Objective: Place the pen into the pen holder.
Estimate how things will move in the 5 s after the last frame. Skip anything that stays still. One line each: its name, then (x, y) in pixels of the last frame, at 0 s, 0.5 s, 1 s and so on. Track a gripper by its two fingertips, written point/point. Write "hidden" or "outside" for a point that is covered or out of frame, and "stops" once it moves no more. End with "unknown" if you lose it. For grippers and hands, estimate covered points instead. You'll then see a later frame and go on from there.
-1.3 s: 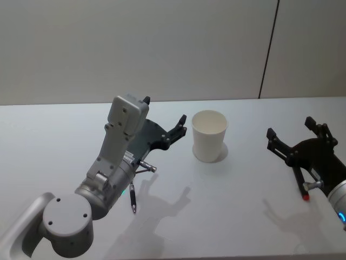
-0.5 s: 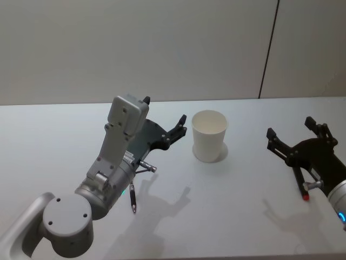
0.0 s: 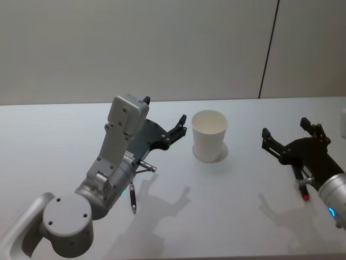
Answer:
robot's right gripper: (264, 132)/(301, 122) (268, 133)/(305, 124) (273, 137)/(309, 129) (276, 137)/(311, 132) (278, 136)/(311, 133) (281, 140)/(314, 137) (281, 144)/(312, 142) (276, 147)/(306, 146) (276, 148)/(306, 148) (280, 149)/(301, 148) (286, 152)/(293, 152)

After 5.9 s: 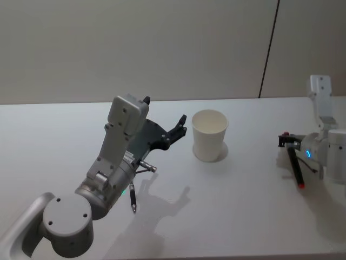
black marker with red ends: (294, 160) (289, 141) (279, 119) (262, 96) (238, 78) (217, 76) (209, 85) (205, 97) (205, 113) (205, 128) (204, 132)
robot's right gripper: (284, 138)/(290, 137) (280, 117)/(286, 117) (270, 93)/(276, 92) (253, 67)/(259, 66) (224, 48)/(230, 46) (202, 49)/(208, 47) (194, 59)/(200, 57) (194, 69)/(200, 67) (192, 77)/(202, 72) (186, 84)/(210, 73) (188, 77)/(218, 64)

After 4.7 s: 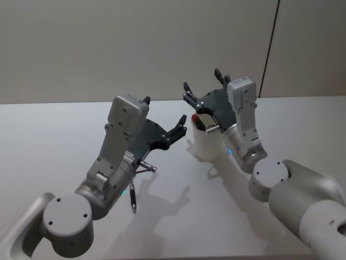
robot's left gripper: (147, 100)/(181, 118) (147, 100)/(181, 118) (147, 100)/(181, 118) (147, 100)/(181, 118) (147, 100)/(181, 118) (147, 100)/(181, 118) (147, 103)/(181, 120) (145, 120)/(179, 136) (139, 147)/(172, 159) (126, 170)/(159, 178) (116, 181)/(148, 188)
robot's right gripper: (185, 84)/(214, 71) (193, 73)/(224, 61) (214, 72)/(246, 61) (238, 86)/(271, 75) (253, 106)/(286, 95) (263, 123)/(296, 111) (266, 129)/(299, 116) (267, 130)/(300, 118) stops

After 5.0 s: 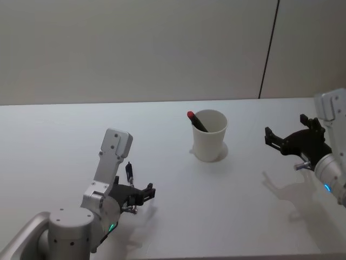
black and clear gel pen: (131, 186) (131, 186) (131, 186) (131, 186) (131, 186) (134, 186) (130, 180) (131, 162) (142, 143) (166, 128) (189, 121)
robot's left gripper: (116, 181)/(148, 188) (114, 183)/(145, 190) (115, 185)/(146, 191) (118, 187)/(144, 191) (124, 193)/(136, 195) (127, 197)/(131, 197) (123, 190)/(127, 191) (119, 174)/(124, 176) (129, 151)/(134, 154) (153, 134)/(157, 137) (175, 129)/(178, 133)

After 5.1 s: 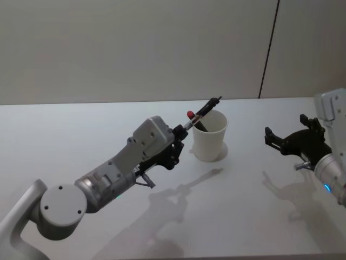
black and clear gel pen: (194, 121) (206, 122) (213, 122) (215, 121) stops
robot's left gripper: (179, 129)/(182, 133) (193, 129)/(196, 133) (197, 128)/(200, 133) stops
robot's right gripper: (267, 131)/(300, 118) (267, 131)/(300, 118) (267, 131)/(300, 118) (265, 131)/(297, 119) (259, 133)/(288, 125) (251, 133)/(275, 128) (243, 127)/(263, 127) (235, 120)/(252, 123) (229, 112)/(244, 118) (226, 108)/(240, 115) (225, 106)/(236, 112)

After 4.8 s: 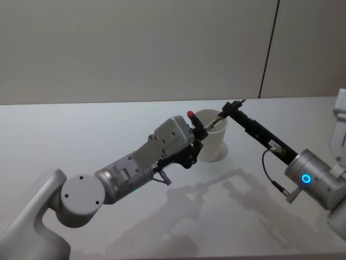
black and clear gel pen: (216, 121) (216, 121) (216, 121) (217, 119) (220, 110) (229, 91) (233, 83) (229, 86) (220, 94) (209, 117) (207, 122)
robot's left gripper: (199, 128)/(202, 133) (199, 128)/(202, 133) (199, 128)/(202, 133) (196, 121)/(208, 138) (191, 115)/(212, 145) stops
robot's right gripper: (225, 106)/(238, 114) (227, 105)/(234, 110) (231, 105)/(233, 107) (231, 104)/(233, 106) (231, 97)/(234, 97) (239, 74)/(242, 74) (243, 62)/(246, 62) (234, 69)/(237, 68) (223, 77)/(226, 76) (212, 84)/(222, 80) (207, 87)/(226, 78)

